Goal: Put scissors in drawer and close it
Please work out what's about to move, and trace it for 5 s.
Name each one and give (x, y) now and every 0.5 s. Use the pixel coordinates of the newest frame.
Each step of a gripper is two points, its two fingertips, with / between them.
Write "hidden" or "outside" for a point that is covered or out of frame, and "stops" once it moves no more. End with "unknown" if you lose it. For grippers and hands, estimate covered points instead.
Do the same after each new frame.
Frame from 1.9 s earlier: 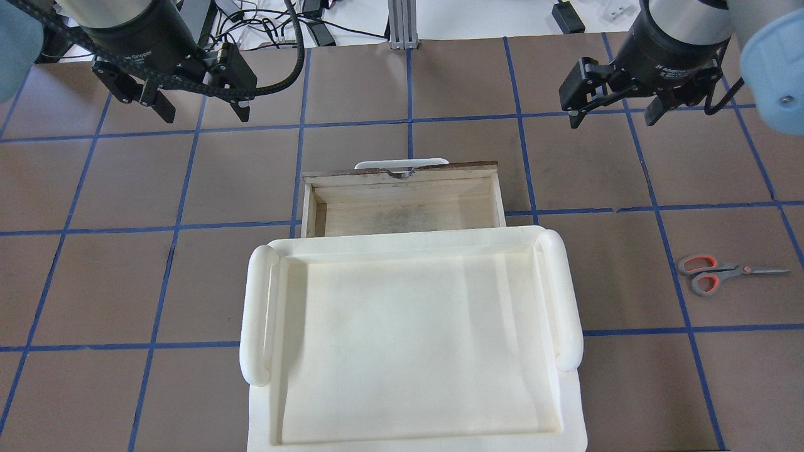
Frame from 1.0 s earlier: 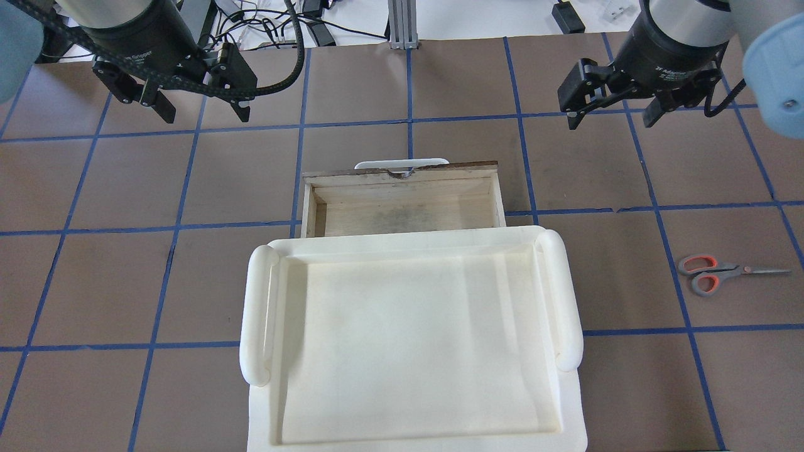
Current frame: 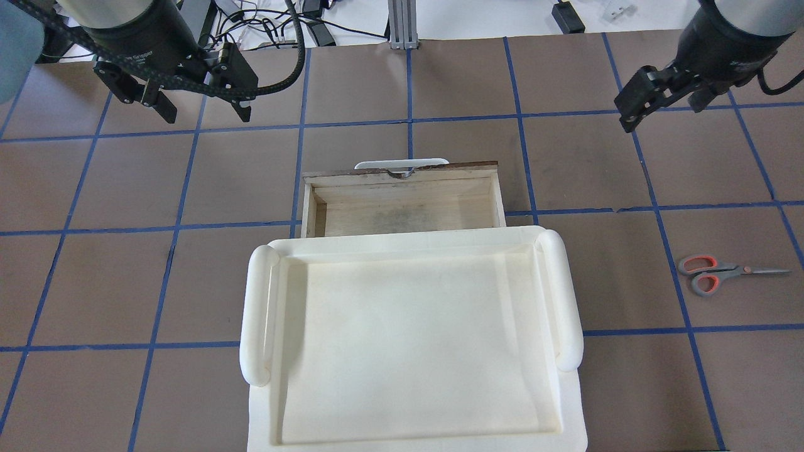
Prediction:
robot's right gripper: (624, 127)/(688, 109) (730, 154)/(774, 119) (795, 241)/outside (777, 288)/(779, 242) (760, 300)/(759, 255) (754, 302)/(747, 256) (749, 297)/(739, 252) (741, 294)/(732, 251) (735, 285)/(726, 244) stops

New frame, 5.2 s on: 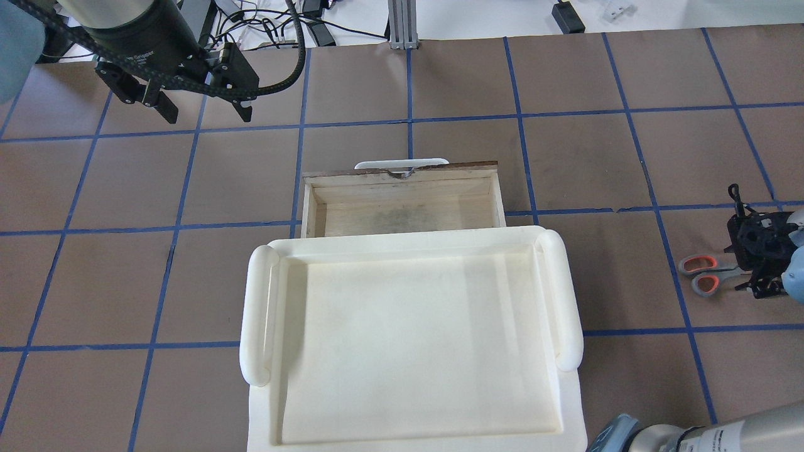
scissors with orange and grey handles: (726, 272) (726, 272) (726, 273) (727, 273) (727, 274) (728, 275) (731, 274) (742, 265) (766, 245) (767, 213) (727, 188)
robot's right gripper: (738, 284)/(729, 250) (734, 287)/(725, 254) (735, 284)/(727, 255) (735, 280)/(729, 258) (733, 281)/(727, 261) (733, 280)/(727, 261) (733, 278)/(729, 263) (744, 275)/(740, 260) (773, 253)/(768, 237) (783, 215)/(778, 199) (744, 193)/(740, 177)

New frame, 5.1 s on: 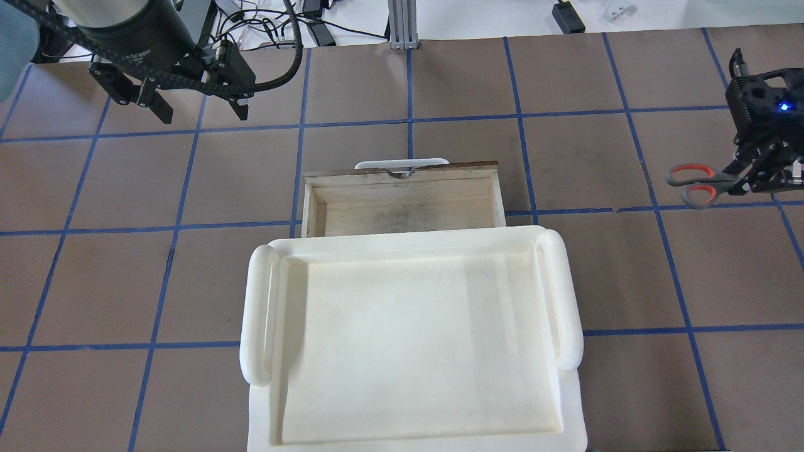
scissors with orange and grey handles: (721, 185) (645, 175) (552, 175) (470, 189) (432, 200) (410, 209) (397, 215) (391, 220) (388, 234) stops
robot's right gripper: (733, 192)/(729, 175) (655, 181)/(651, 164) (560, 182)/(559, 164) (472, 194)/(472, 177) (428, 209)/(429, 191) (411, 217)/(412, 200) (406, 224)/(408, 207) (400, 229)/(401, 213) (396, 239)/(401, 208) (391, 227)/(398, 191) (397, 195)/(421, 153)

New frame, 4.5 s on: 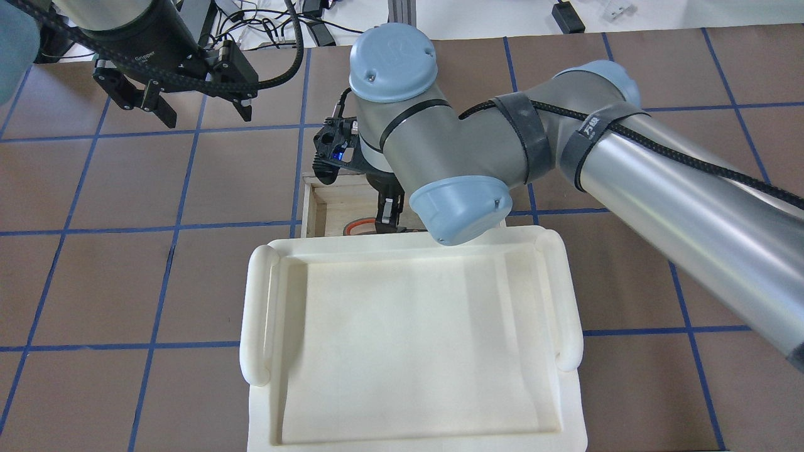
robot's left gripper: (177, 122)/(246, 115) (179, 126)/(247, 122) (198, 105)/(264, 102) (229, 76)/(290, 73) (276, 64)/(332, 61) (307, 68)/(359, 67) (333, 91)/(382, 91) (343, 126)/(388, 127) (353, 142)/(397, 143) (353, 158)/(399, 157) (353, 160)/(399, 159)
robot's right gripper: (391, 226)/(398, 189) (398, 193)/(423, 151) (412, 174)/(458, 135) (419, 179)/(480, 158) (442, 171)/(507, 159) (513, 136)/(579, 135) (534, 134)/(601, 135) (537, 148)/(605, 145) stops

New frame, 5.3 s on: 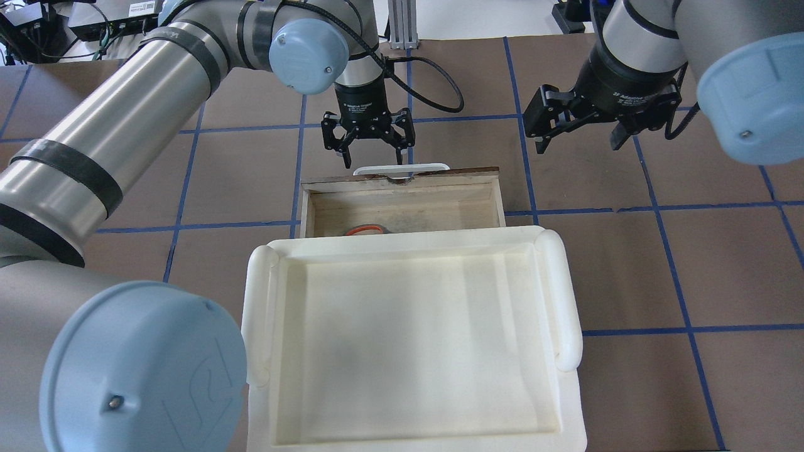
wooden drawer with white handle: (402, 215) (401, 222) (401, 233) (401, 244) (401, 251) (401, 258) (402, 265) (403, 272) hidden hidden hidden
robot's left gripper: (350, 162)/(398, 161) (347, 170)/(394, 168) (343, 176)/(391, 174) (338, 195)/(388, 192) (331, 209)/(382, 205) (326, 219)/(379, 214) (323, 228)/(376, 223) (320, 239)/(374, 234) (318, 251)/(373, 246) (316, 261)/(371, 256) (315, 265)/(371, 260)
robot's right gripper: (540, 148)/(608, 145) (541, 133)/(609, 130) (543, 117)/(611, 115) (549, 114)/(617, 111) stops

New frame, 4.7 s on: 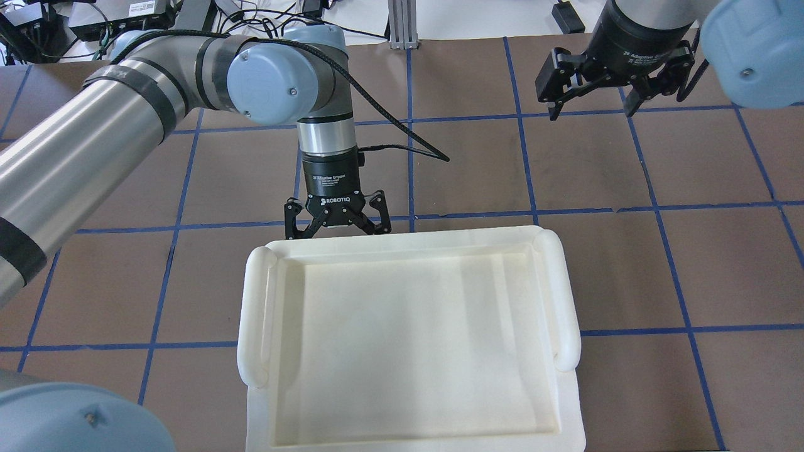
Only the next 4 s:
robot's left gripper: (315, 262)/(371, 257) (314, 266)/(371, 261) (310, 254)/(366, 248) (287, 214)/(344, 204) (222, 144)/(284, 134) (195, 139)/(261, 131) (196, 134)/(262, 128) (202, 131)/(268, 125) (195, 125)/(262, 122)

